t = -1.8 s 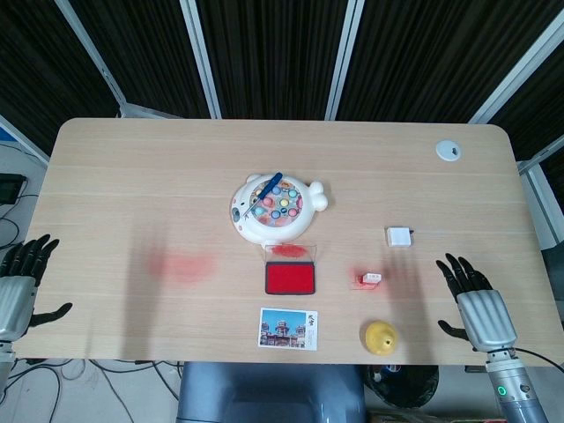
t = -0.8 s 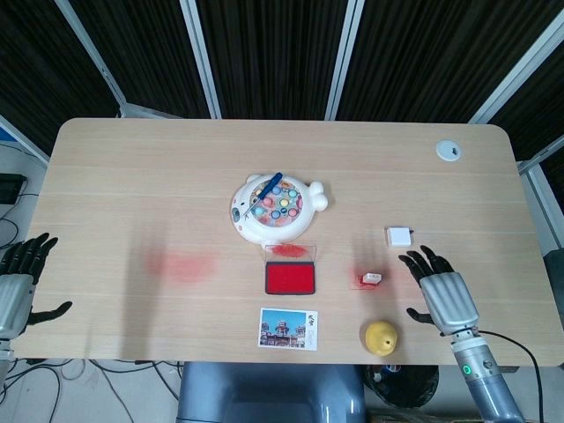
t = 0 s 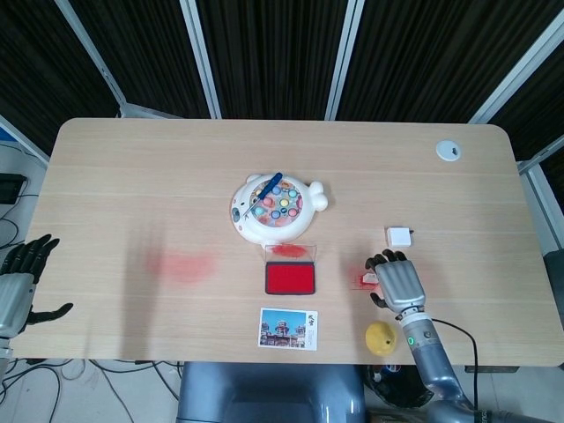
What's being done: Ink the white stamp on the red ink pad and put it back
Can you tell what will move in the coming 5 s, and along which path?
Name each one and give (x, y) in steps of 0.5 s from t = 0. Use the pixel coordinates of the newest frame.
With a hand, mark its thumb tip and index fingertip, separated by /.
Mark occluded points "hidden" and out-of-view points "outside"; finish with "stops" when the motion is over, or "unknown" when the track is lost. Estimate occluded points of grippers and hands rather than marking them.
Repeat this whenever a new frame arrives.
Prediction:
white stamp: (371, 278) (371, 278) (371, 278) (371, 279) (368, 278) (350, 281) (318, 288) (292, 284) (286, 280) stops
right robot hand: (371, 293)/(367, 267) (371, 288)/(368, 266) (369, 287)/(367, 270) (369, 285)/(367, 273) (367, 283)/(365, 273) (350, 287)/(349, 276) (320, 293)/(317, 281) (294, 290)/(289, 277) (288, 285)/(283, 272) stops

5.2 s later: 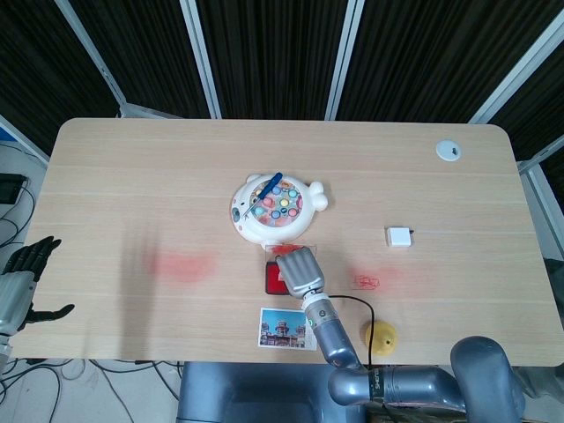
white stamp: (285, 276) (287, 278) (290, 272) (333, 263) (345, 269) (348, 270) (351, 271) (353, 272) (354, 273) stops
right robot hand: (286, 281)/(281, 269) (289, 283)/(284, 271) (292, 278)/(286, 265) (333, 269)/(329, 257) (344, 275)/(342, 263) (347, 276)/(345, 265) (351, 277)/(350, 266) (352, 277)/(351, 266) stops

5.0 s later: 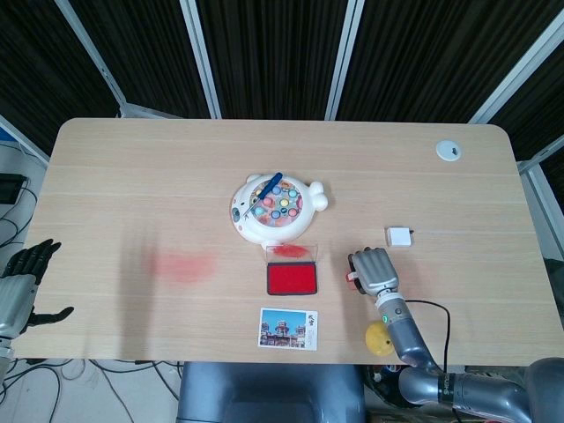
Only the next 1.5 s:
right robot hand: (355, 279)/(353, 270) (356, 281)/(354, 271) (358, 284)/(350, 260) (360, 290)/(344, 238)

